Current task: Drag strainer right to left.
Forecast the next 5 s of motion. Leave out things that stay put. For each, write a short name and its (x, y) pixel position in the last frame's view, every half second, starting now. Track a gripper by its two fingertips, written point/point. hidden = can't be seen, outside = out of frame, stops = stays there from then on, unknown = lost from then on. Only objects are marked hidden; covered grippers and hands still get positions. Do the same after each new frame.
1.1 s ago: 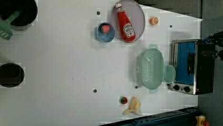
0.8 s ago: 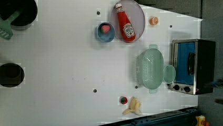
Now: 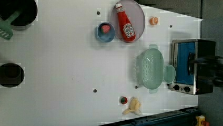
green oval strainer: (151, 69) (151, 69) (150, 69) (147, 67) (140, 68) (132, 69) (125, 69) (117, 67) (108, 66) (100, 65) (94, 64)
black robot gripper: (191, 62)/(198, 78) (151, 64)/(157, 77) (145, 55)/(148, 70) (139, 57)/(141, 72) (130, 60)/(133, 76) (124, 61)/(127, 78) (116, 60)/(118, 76) (107, 55)/(107, 72) (97, 54)/(98, 72) (88, 54)/(89, 72) (85, 52)/(87, 71)

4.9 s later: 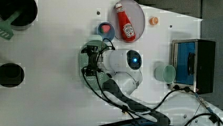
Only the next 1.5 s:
green oval strainer: (94, 64) (92, 64) (90, 63) (88, 63)
black robot gripper: (81, 52)/(82, 71) (98, 54)/(104, 73) (116, 57)/(125, 76) (129, 59)/(140, 78)

